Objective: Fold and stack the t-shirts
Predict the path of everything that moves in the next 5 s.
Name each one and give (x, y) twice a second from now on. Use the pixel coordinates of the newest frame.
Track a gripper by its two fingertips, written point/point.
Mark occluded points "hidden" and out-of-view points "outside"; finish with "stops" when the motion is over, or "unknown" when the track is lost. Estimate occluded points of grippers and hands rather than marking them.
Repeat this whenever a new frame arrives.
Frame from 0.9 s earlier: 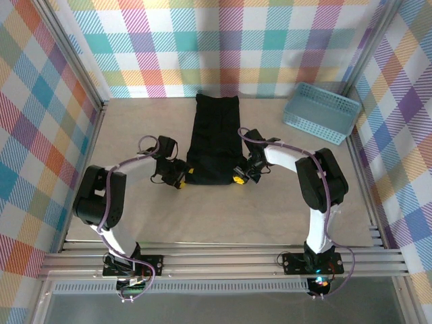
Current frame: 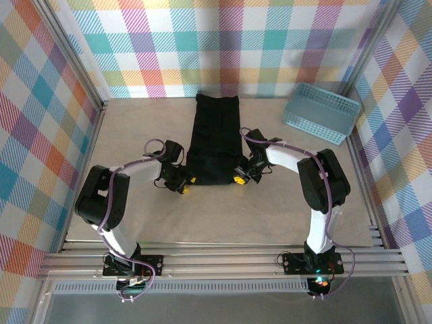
black t-shirt: (216, 142) (216, 135) (216, 138) (217, 162) (219, 159) (219, 146) (219, 143) (219, 142) (193, 130) (147, 121) (134, 117)
robot's left gripper: (187, 188)/(193, 182) (189, 169)/(190, 169) (191, 140)/(191, 139) (191, 207)/(192, 206) (193, 179)/(193, 178) (195, 125)/(199, 116) (197, 154)/(203, 142) (225, 169)/(228, 153) (204, 149)/(204, 147) (144, 138)/(144, 137) (135, 129)/(135, 128)
robot's right gripper: (237, 180)/(237, 180) (238, 179)/(238, 179) (240, 143)/(240, 143) (243, 209)/(243, 209) (244, 179)/(244, 179) (235, 104)/(241, 115) (249, 123)/(258, 134) (258, 159)/(266, 170) (265, 164)/(272, 175) (263, 165)/(270, 176) (261, 158)/(268, 170)

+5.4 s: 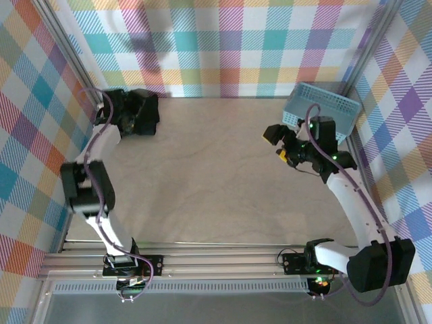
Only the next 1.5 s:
robot's left gripper: (132, 120)/(141, 99) (108, 141)/(128, 122) (123, 181)/(147, 174) (127, 167)/(149, 161)
robot's right gripper: (264, 135)/(277, 150) (300, 127)/(323, 139) (295, 168)/(320, 171) (293, 155)/(316, 159)

